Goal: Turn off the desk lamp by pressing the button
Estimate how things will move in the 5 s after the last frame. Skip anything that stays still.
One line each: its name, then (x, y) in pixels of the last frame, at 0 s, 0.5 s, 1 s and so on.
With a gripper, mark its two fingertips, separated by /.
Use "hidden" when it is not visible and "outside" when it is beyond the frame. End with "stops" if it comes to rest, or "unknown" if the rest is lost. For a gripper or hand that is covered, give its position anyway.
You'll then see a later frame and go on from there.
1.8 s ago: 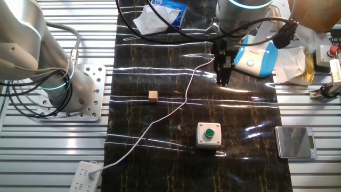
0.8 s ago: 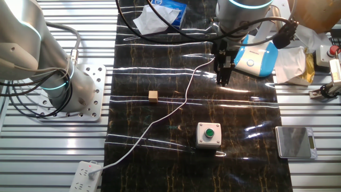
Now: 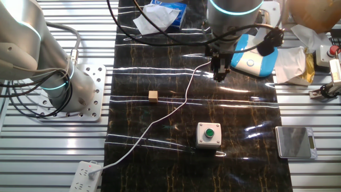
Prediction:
gripper: (218, 61)/(218, 79) (229, 69)/(229, 73) (236, 74)/(236, 74) (241, 76)/(241, 76) (242, 76)/(242, 76) (241, 77)/(241, 77) (240, 77)/(240, 77) (241, 77)/(241, 77) (242, 81)/(242, 81) (256, 84)/(256, 84) (266, 75)/(266, 75)

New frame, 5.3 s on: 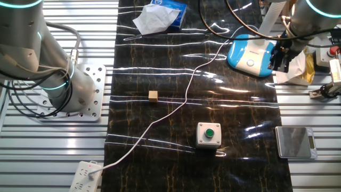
gripper: (269, 69)/(269, 69) (271, 65)/(271, 65) (267, 61)/(267, 65) (266, 57)/(263, 70) (262, 56)/(259, 76) (260, 59)/(257, 78) (256, 60)/(253, 79) (256, 61)/(253, 79) stops

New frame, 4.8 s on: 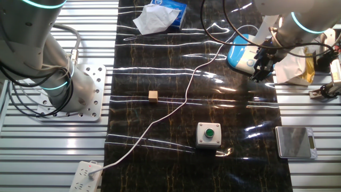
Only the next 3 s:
gripper: (256, 61)/(253, 79) (248, 62)/(245, 81) (250, 64)/(247, 83) stops

